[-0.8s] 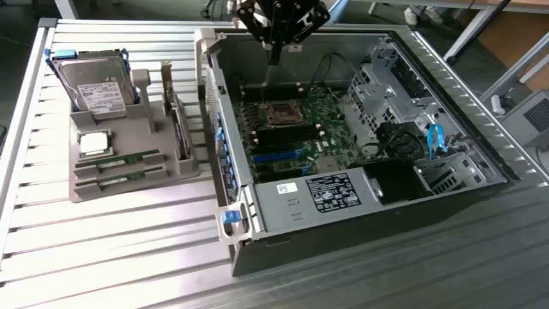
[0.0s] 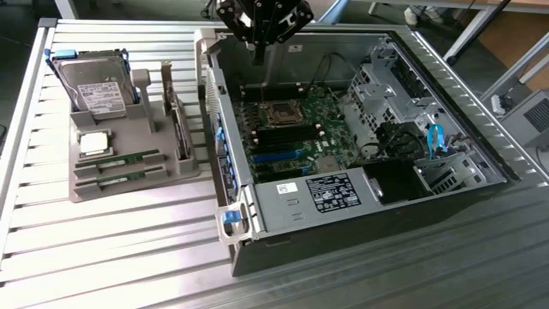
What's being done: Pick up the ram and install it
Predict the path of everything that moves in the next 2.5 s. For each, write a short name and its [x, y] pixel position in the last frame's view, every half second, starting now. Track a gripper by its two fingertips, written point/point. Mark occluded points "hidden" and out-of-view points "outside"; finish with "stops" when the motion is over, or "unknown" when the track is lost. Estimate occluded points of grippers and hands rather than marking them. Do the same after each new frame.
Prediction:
robot gripper: [256, 64]/[261, 64] [241, 65]/[246, 65] [227, 66]/[232, 66] [218, 67]/[223, 67] [199, 67]/[204, 67] [174, 68]/[180, 68]

